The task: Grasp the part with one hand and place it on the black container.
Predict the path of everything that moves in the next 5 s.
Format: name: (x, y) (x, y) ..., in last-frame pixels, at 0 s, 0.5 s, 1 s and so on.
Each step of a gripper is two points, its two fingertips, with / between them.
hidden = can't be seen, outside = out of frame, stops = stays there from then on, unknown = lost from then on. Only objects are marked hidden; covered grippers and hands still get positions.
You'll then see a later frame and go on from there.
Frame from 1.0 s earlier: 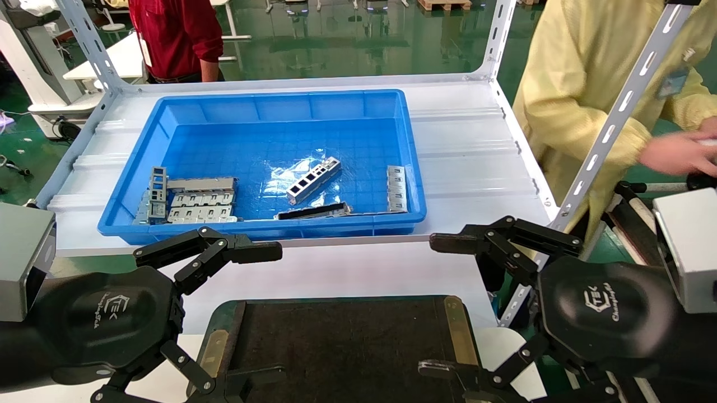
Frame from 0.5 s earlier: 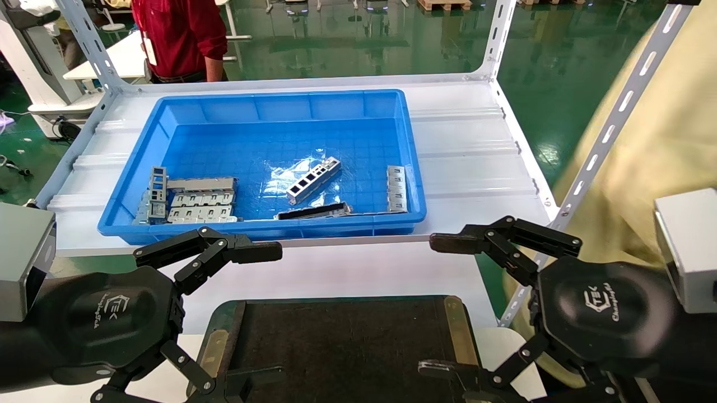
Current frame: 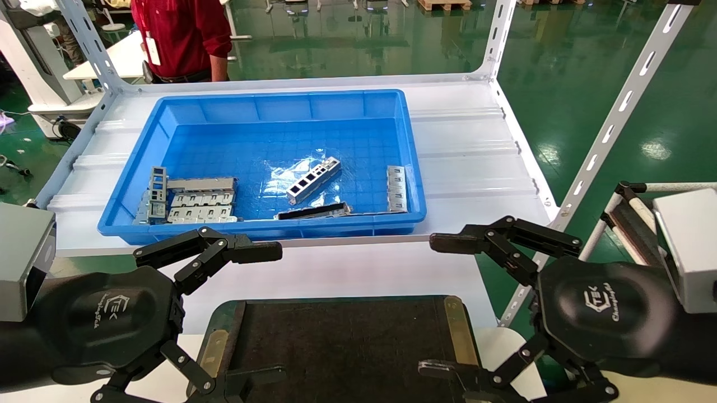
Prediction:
perforated silver metal bracket: (314, 180) (314, 180) (314, 180) (314, 180) (314, 180) (314, 180) (314, 180) (316, 181) (318, 180) (312, 154) (322, 132)
robot's left gripper: (240, 359)/(246, 256) (257, 324)/(254, 235) (285, 244)/(267, 184) (302, 181)/(277, 142) (314, 163)/(287, 134) (319, 167)/(290, 143) (322, 184)/(294, 162) (324, 188)/(303, 172) (319, 182)/(309, 175) (308, 152)/(301, 147) (319, 119)/(313, 112)
robot's right gripper: (435, 351)/(441, 254) (435, 351)/(441, 254) (435, 351)/(441, 254) (435, 351)/(441, 254) (435, 351)/(441, 254) (435, 351)/(441, 254) (434, 348)/(439, 256) (425, 333)/(430, 265) (419, 311)/(422, 282) (418, 299)/(419, 293) (418, 298)/(419, 294)

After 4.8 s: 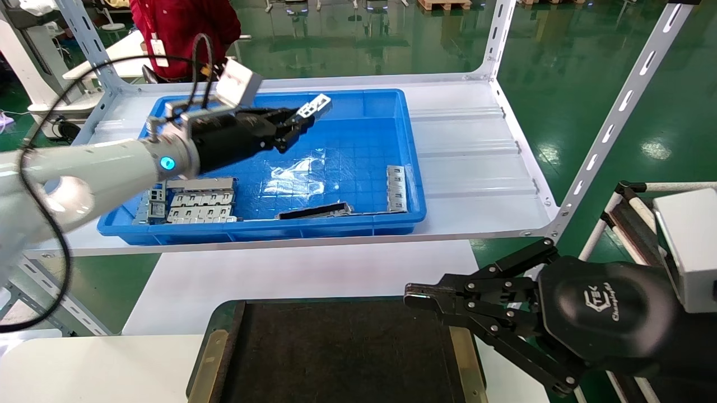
perforated silver metal bracket: (304, 116) (350, 156) (362, 347) (336, 368) (333, 341) (326, 331) (328, 334) (330, 336) stops
robot's left gripper: (309, 121)/(302, 115) (329, 163)/(324, 154) (334, 332)/(332, 321) (331, 365)/(325, 360) (330, 340)/(323, 339) (324, 328)/(317, 330) (325, 330)/(318, 332) (326, 332)/(319, 334) (331, 330)/(319, 333) (336, 328)/(313, 330) (317, 367)/(289, 346)
robot's right gripper: (418, 298)/(419, 294) (418, 298)/(419, 294) (418, 298)/(419, 294) (418, 298)/(419, 294) (418, 298)/(419, 294) (418, 298)/(419, 294) (418, 298)/(419, 294) (418, 299)/(419, 293) (419, 311)/(421, 282) (426, 334)/(431, 265) (434, 348)/(439, 256)

